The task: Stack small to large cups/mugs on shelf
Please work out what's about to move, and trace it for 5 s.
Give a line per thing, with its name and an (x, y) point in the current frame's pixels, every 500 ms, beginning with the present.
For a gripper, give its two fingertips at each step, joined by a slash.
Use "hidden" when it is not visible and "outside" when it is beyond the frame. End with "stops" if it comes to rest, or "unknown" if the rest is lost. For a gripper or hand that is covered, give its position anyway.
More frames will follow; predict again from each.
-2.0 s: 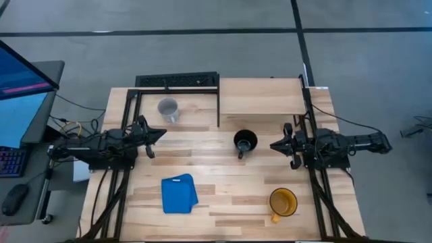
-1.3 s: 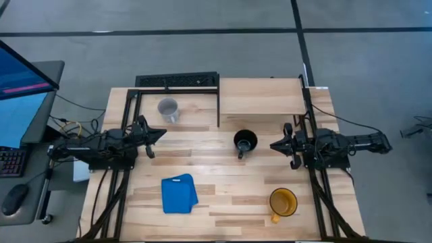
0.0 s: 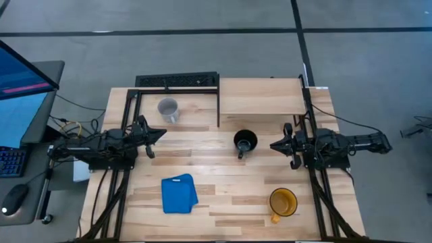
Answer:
robot's right gripper: (270, 147)/(270, 145) (270, 147)/(269, 144) (272, 140)/(271, 137) (282, 120)/(283, 118) (273, 120)/(274, 117) (267, 121)/(268, 118) (265, 121)/(265, 119) (265, 118)/(265, 116) (265, 119)/(265, 117) (264, 122)/(265, 118) (264, 125)/(265, 116)

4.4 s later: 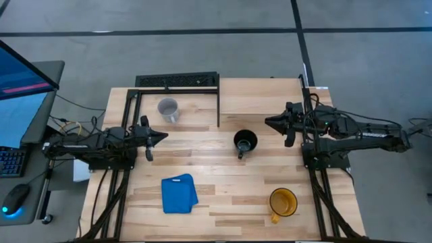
robot's right gripper: (265, 122)/(265, 119) (264, 124)/(265, 116) (264, 125)/(265, 115) (265, 131)/(264, 119) (259, 146)/(256, 133) (259, 157)/(257, 144) (271, 167)/(271, 155) (283, 190)/(285, 180) (286, 209)/(291, 199) (279, 217)/(284, 206) (278, 215)/(283, 205)

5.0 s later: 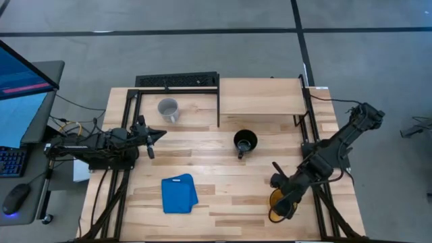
yellow mug: (283, 204) (283, 204) (283, 204) (283, 204) (283, 204) (283, 204) (283, 204) (283, 205) (282, 202) (280, 191) (279, 179)
robot's right gripper: (278, 215)/(283, 205) (283, 205)/(288, 194) (280, 193)/(286, 181) (285, 196)/(290, 183) (285, 195)/(292, 183) (284, 197)/(290, 187) (286, 194)/(288, 190) (286, 194)/(287, 192) (286, 194)/(287, 192) (287, 181)/(287, 180) (283, 170)/(283, 169)

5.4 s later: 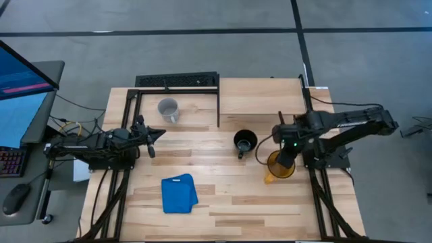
yellow mug: (280, 166) (279, 141) (283, 114) (285, 102) (286, 93) (286, 93) (286, 98) stops
robot's right gripper: (286, 157)/(287, 156) (287, 131)/(287, 130) (292, 105)/(292, 104) (293, 85)/(294, 84) (295, 80)/(295, 79) (295, 80)/(295, 79) (291, 87)/(291, 86) (293, 90)/(293, 89) stops

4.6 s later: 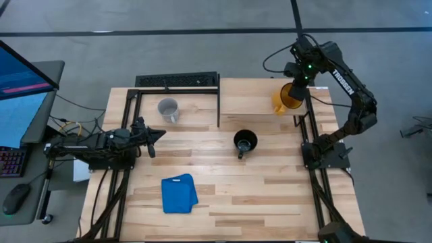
robot's right gripper: (295, 90)/(295, 88) (294, 90)/(295, 88) (294, 90)/(295, 88) (294, 90)/(295, 87) (294, 90)/(295, 86) (293, 89)/(295, 85) (292, 87)/(294, 84) (290, 83)/(291, 80) (288, 81)/(289, 77) (276, 80)/(278, 76) (269, 87)/(270, 83)

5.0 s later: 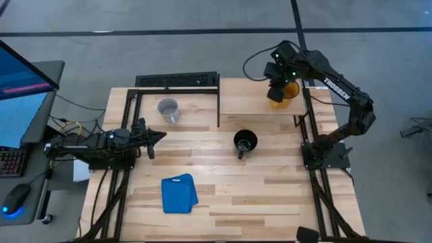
robot's right gripper: (269, 87)/(270, 83) (273, 97)/(274, 94) (271, 101)/(272, 97) (276, 101)/(278, 98) (280, 101)/(282, 97) (281, 100)/(283, 96) (276, 103)/(277, 99) (272, 101)/(273, 98) (278, 103)/(279, 99) (282, 103)/(283, 99) (282, 103)/(283, 99)

